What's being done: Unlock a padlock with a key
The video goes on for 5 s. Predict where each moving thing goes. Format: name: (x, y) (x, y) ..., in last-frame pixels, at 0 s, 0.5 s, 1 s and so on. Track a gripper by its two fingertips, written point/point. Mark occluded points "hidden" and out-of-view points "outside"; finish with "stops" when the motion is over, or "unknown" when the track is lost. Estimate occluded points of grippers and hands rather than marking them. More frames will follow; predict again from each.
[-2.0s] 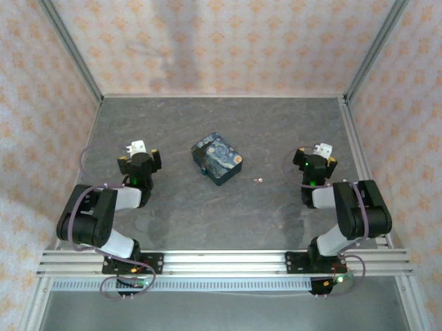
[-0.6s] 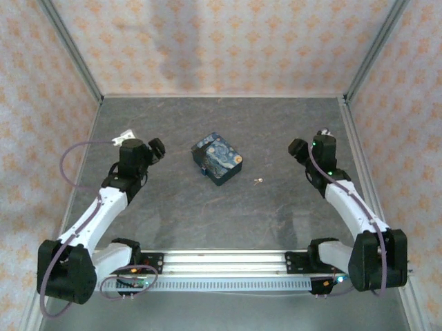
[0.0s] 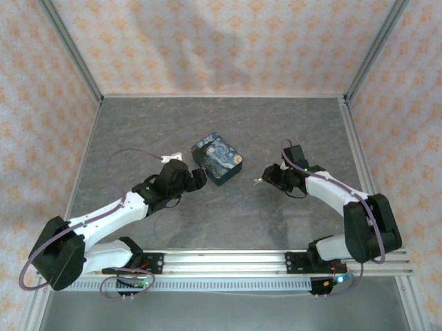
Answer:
robot's left gripper: (187, 179)/(205, 176) (190, 176)/(209, 173) (187, 179)/(205, 176) (185, 182)/(203, 179) (184, 184)/(202, 180) (184, 185)/(202, 181) (181, 185)/(199, 181) (179, 186)/(197, 182) (177, 186)/(195, 182) (177, 188)/(195, 183) (175, 189)/(193, 185)
robot's right gripper: (262, 178)/(270, 181) (258, 183)/(263, 187) (257, 182)/(262, 187) (257, 181)/(263, 187) (257, 180)/(262, 186) (257, 168)/(262, 174) (257, 169)/(264, 176) (254, 173)/(261, 180) (254, 175)/(261, 180) (256, 178)/(260, 182) (258, 180)/(258, 180)

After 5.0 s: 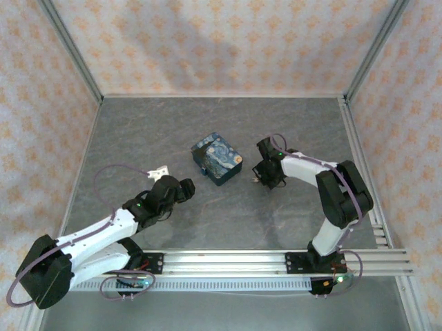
small silver keys on a ring: (256, 180) (253, 178) (253, 178) (253, 178) (253, 177) (253, 175) (256, 143) (256, 131) stops
robot's left gripper: (175, 189)/(193, 185) (173, 189)/(191, 183) (179, 181)/(197, 176) (178, 182)/(195, 177) (176, 184)/(194, 179) (176, 185)/(194, 180) (193, 163)/(211, 159) (214, 142)/(230, 139) (225, 136)/(238, 129) (231, 129)/(243, 122) (242, 130)/(254, 121)
robot's right gripper: (258, 180)/(258, 180) (255, 174)/(256, 174) (254, 165)/(260, 171) (249, 173)/(255, 179) (252, 177)/(255, 179) (254, 174)/(254, 174) (258, 145)/(258, 146) (259, 133)/(259, 133) (259, 131)/(259, 131) (261, 130)/(261, 130) (262, 128)/(263, 128)

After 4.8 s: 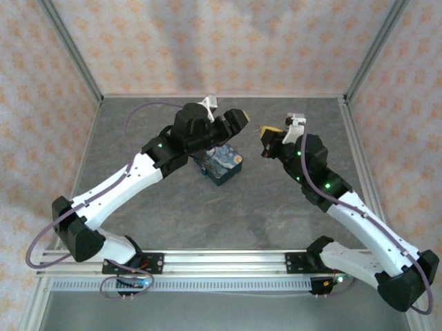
small silver keys on a ring: (260, 129) (257, 130) (254, 131) (250, 133) (247, 134) (244, 135) (241, 136) (241, 135) (243, 136) stops
robot's left gripper: (239, 129)/(251, 120) (250, 134)/(261, 124) (252, 134)/(259, 127) (252, 133)/(258, 128) (251, 129)/(251, 129) (249, 130)/(249, 130) (243, 130)/(243, 130) (243, 128)/(243, 128) (247, 130)/(247, 130) stops
robot's right gripper: (262, 129)/(262, 129) (259, 130)/(259, 130) (255, 130)/(256, 130) (252, 131)/(252, 131) (247, 135)/(248, 135) (253, 140)/(264, 136) (263, 135)/(272, 133) (248, 133)/(252, 134) (243, 136)/(245, 136) stops

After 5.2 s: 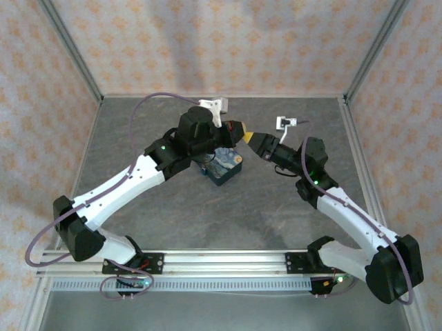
robot's right gripper: (242, 138)/(244, 138) (243, 139)/(243, 139) (245, 137)/(245, 137) (246, 137)/(246, 137) (246, 136)/(246, 136) (248, 136)/(248, 136) (257, 134)/(260, 134) (250, 137)/(251, 137) (247, 140)/(248, 139) (248, 139)/(249, 137) (253, 137)/(252, 134)

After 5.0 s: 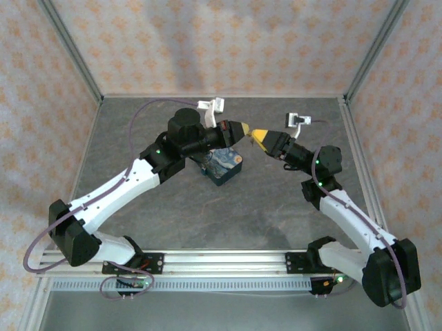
robot's left gripper: (251, 130)/(251, 130) (250, 129)/(250, 129) (252, 129)/(252, 129) (253, 129)/(253, 129) (253, 130)/(253, 130) (253, 130)/(253, 130) (254, 131)/(254, 131) (255, 132)/(255, 132) (254, 132)/(254, 132) (241, 127)/(246, 127) (248, 135)/(254, 135)

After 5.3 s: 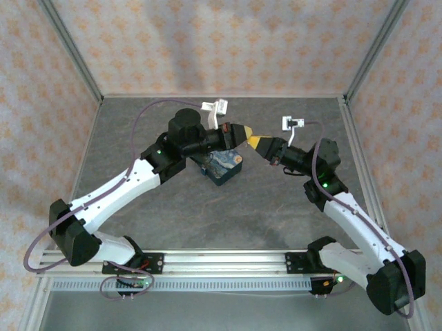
robot's left gripper: (254, 134)/(254, 134) (254, 134)/(254, 134) (253, 133)/(253, 133) (251, 131)/(251, 131) (251, 130)/(251, 130) (248, 131)/(252, 131) (209, 142)/(225, 140) (190, 177)/(211, 174) (197, 171)/(218, 169) (180, 135)/(201, 129) (184, 141)/(199, 138)
robot's right gripper: (248, 142)/(248, 142) (251, 140)/(252, 138) (247, 143)/(248, 141) (246, 142)/(246, 142) (248, 140)/(248, 140) (249, 140)/(249, 140) (251, 140)/(251, 140) (244, 148)/(244, 148) (249, 158)/(249, 158) (250, 163)/(250, 163) (249, 167)/(249, 167)

